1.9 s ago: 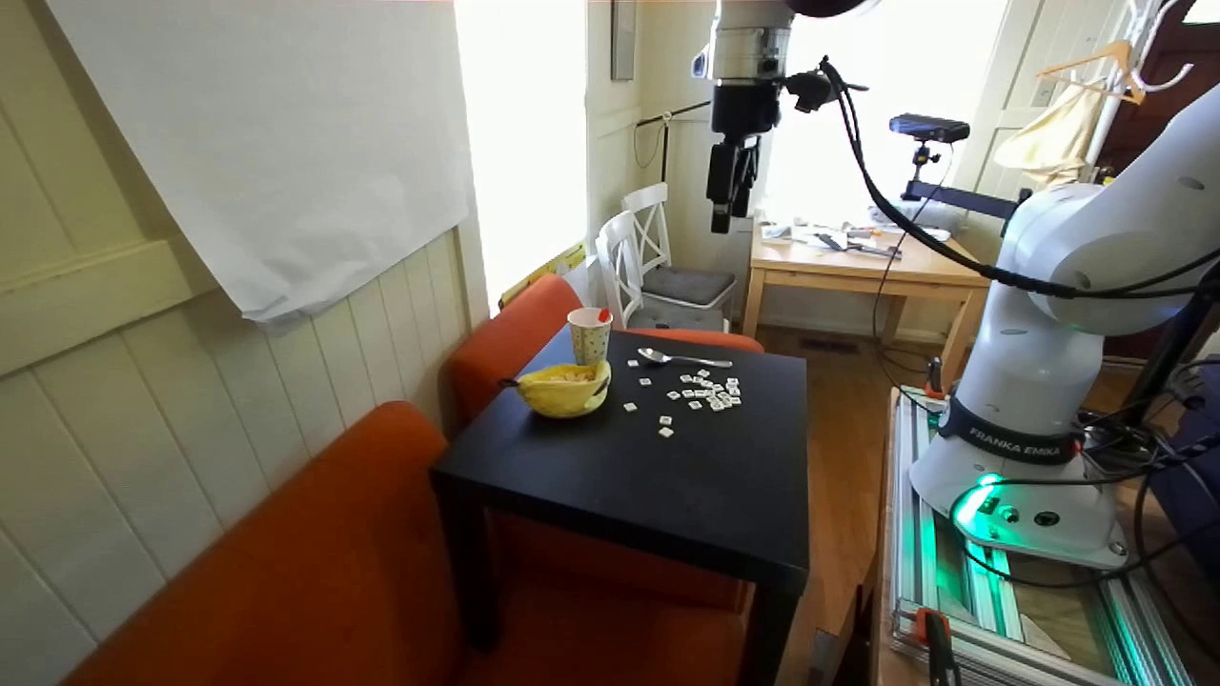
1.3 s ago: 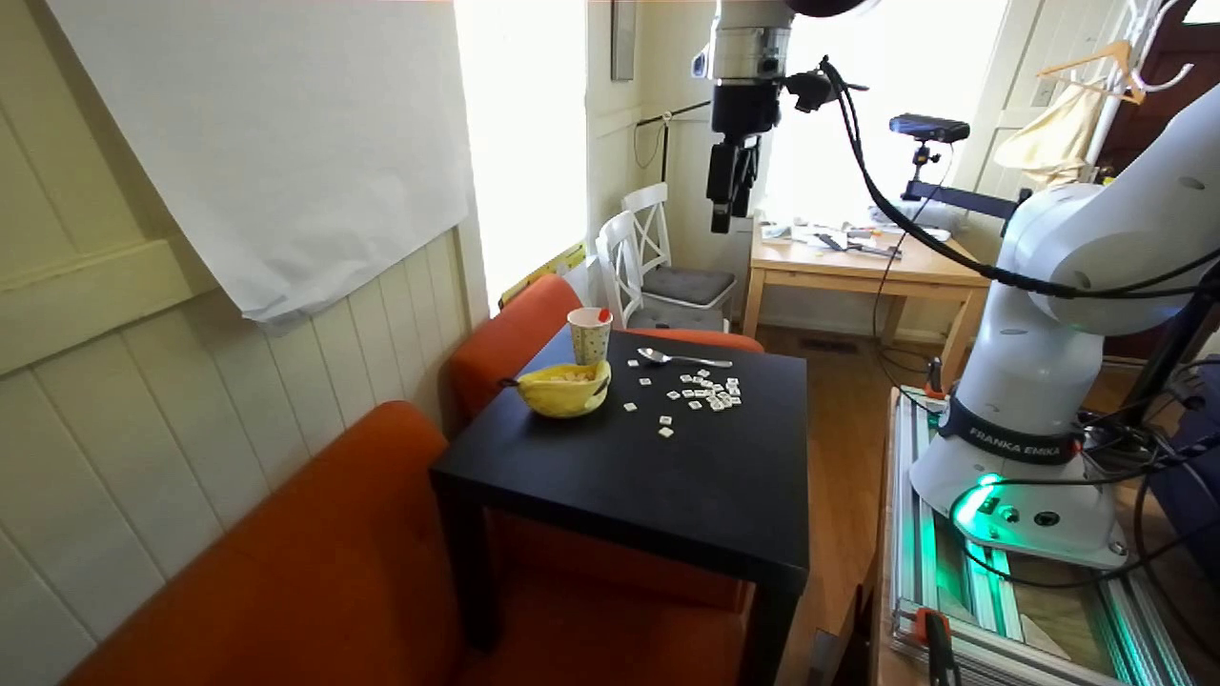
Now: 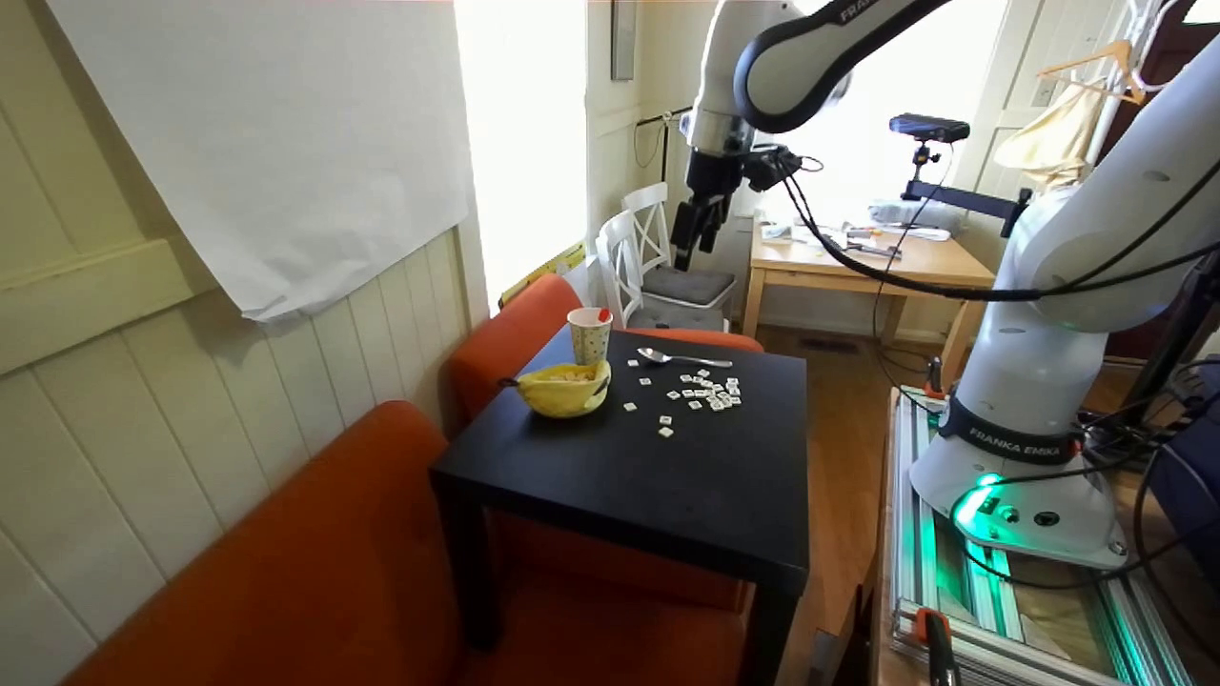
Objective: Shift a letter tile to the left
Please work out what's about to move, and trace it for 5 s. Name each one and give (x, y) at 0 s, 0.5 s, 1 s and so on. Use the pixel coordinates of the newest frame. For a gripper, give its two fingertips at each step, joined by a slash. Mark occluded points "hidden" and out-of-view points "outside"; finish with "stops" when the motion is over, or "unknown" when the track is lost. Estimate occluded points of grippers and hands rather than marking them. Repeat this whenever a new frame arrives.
gripper: (705, 250)/(682, 267) (720, 287)/(698, 306) (732, 318)/(706, 335) (731, 320)/(706, 338) (724, 339)/(704, 351) (711, 356)/(705, 360) (714, 369)/(714, 369) (712, 375)/(711, 375) (711, 381)/(710, 381) (708, 382)/(708, 382) (699, 385)/(699, 385)

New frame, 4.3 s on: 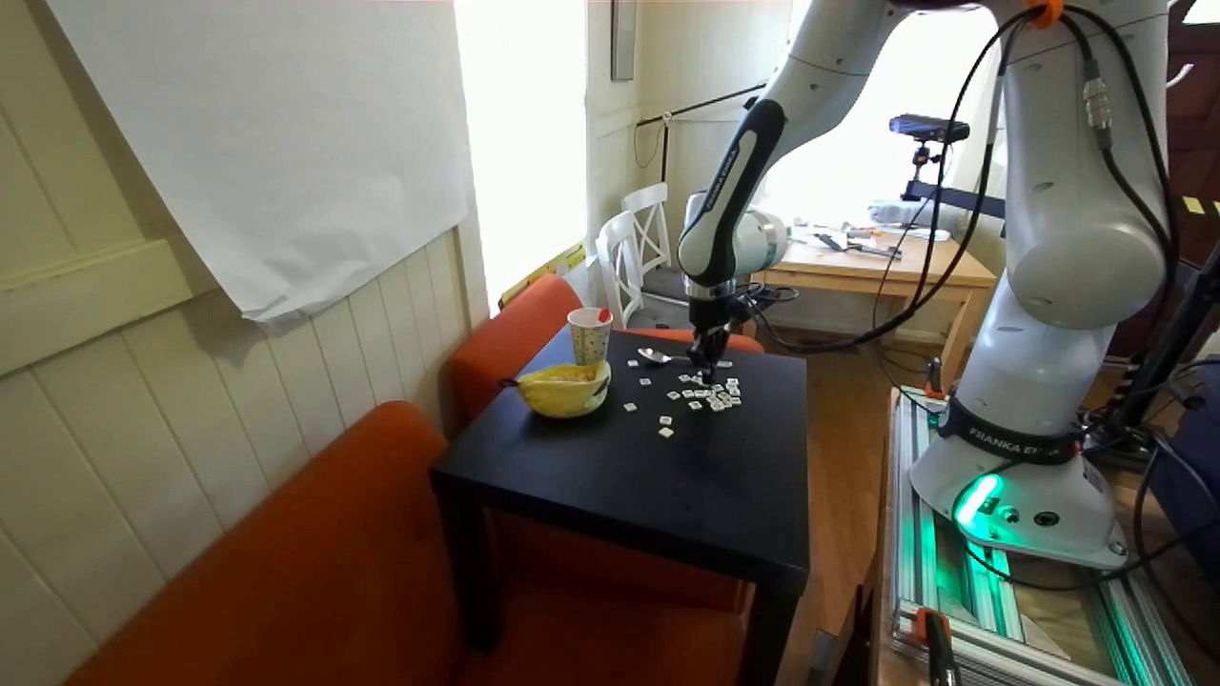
white letter tile: (705, 385) (701, 386) (696, 387) (696, 387) (696, 387) (696, 387) (696, 387) (696, 387) (692, 387) (679, 386) (663, 386)
gripper: (709, 382)/(709, 382) (703, 383)/(703, 384) (686, 383)/(685, 383) (687, 382)/(687, 382) (708, 380)/(707, 380) (706, 380)/(706, 380) (704, 380)/(704, 380) (701, 384)/(701, 384) (698, 384)/(697, 384) (684, 384)/(684, 384) (666, 382)/(666, 383)

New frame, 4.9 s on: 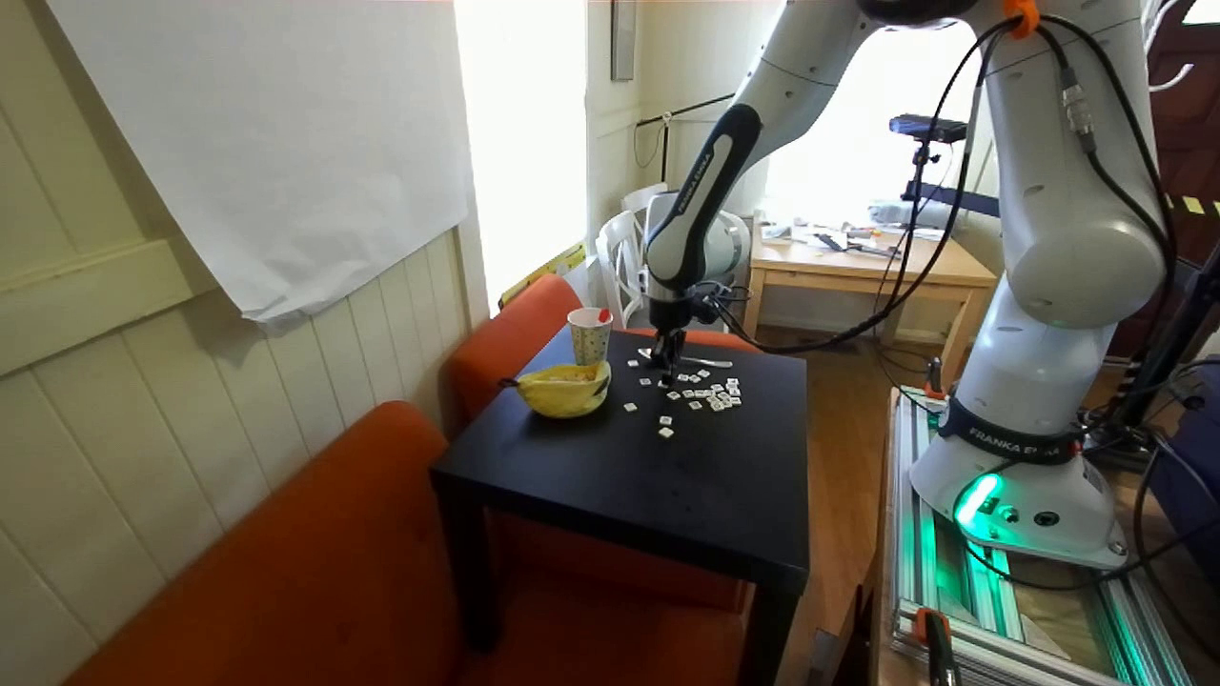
gripper: (669, 383)/(669, 383) (657, 393)/(657, 393) (664, 401)/(664, 401) (674, 402)/(675, 402) (676, 402)/(676, 402) (673, 403)/(673, 403) (665, 399)/(665, 399) (694, 369)/(694, 370) (714, 347)/(714, 347) (715, 344)/(715, 344) (700, 368)/(700, 368)

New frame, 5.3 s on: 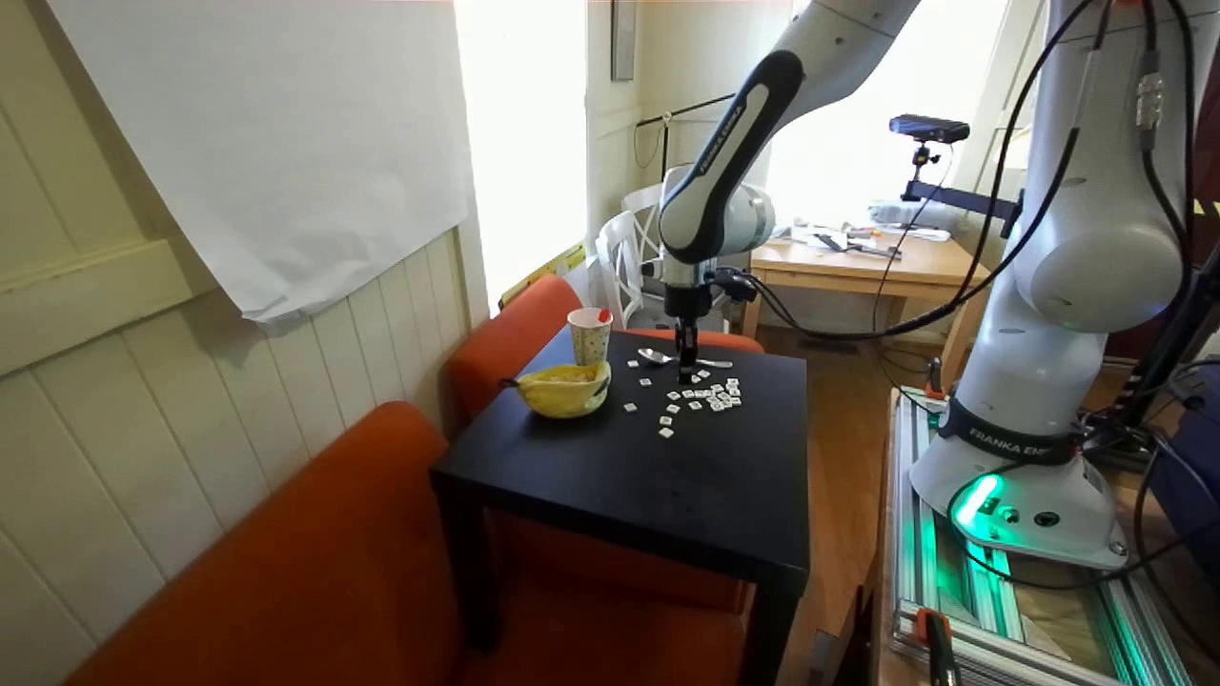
gripper: (686, 382)/(686, 382) (683, 384)/(684, 385) (675, 387)/(675, 387) (674, 396)/(674, 396) stops

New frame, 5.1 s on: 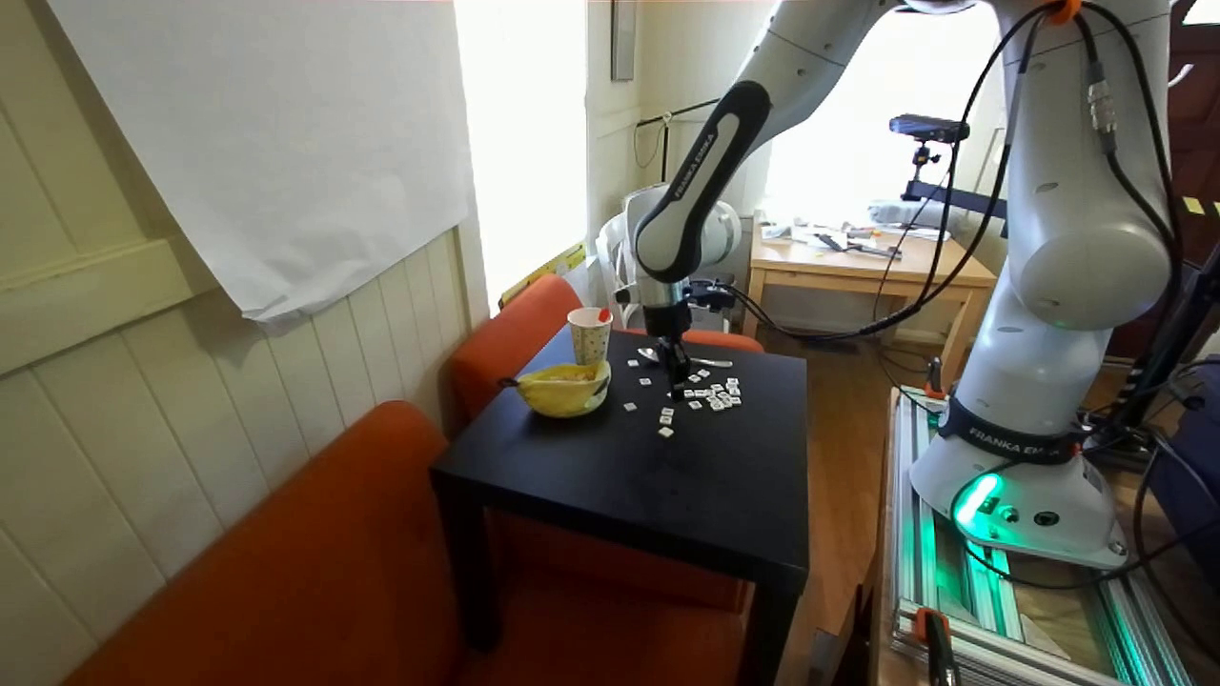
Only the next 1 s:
gripper: (679, 400)/(679, 400) (689, 370)/(690, 372) (702, 321)/(698, 333)

